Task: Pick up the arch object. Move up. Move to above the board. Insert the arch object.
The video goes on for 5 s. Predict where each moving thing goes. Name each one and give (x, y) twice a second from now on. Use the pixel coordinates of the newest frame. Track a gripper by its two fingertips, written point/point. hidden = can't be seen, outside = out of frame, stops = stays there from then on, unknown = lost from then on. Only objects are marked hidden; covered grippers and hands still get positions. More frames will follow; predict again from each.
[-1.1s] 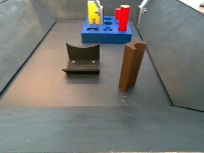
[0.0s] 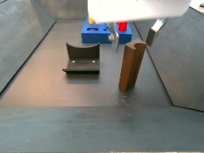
brown arch-shaped peg: (132, 65) (130, 65) (130, 65) (133, 63) (136, 47) (139, 31) (141, 14) (141, 0) (131, 0) (125, 0) hidden
gripper: (117, 51)/(146, 46) (126, 61)/(137, 58) (127, 61)/(138, 57) (127, 62)/(138, 58) (129, 47)/(141, 44) (133, 27)/(146, 25) outside outside outside outside outside

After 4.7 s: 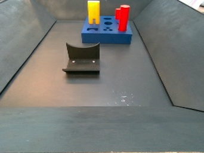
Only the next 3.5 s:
brown arch-shaped peg: hidden hidden hidden hidden (102, 0) (96, 2) (93, 8) (91, 12)
gripper: outside outside outside outside outside outside (85, 0)/(93, 1) (87, 5)/(96, 5)

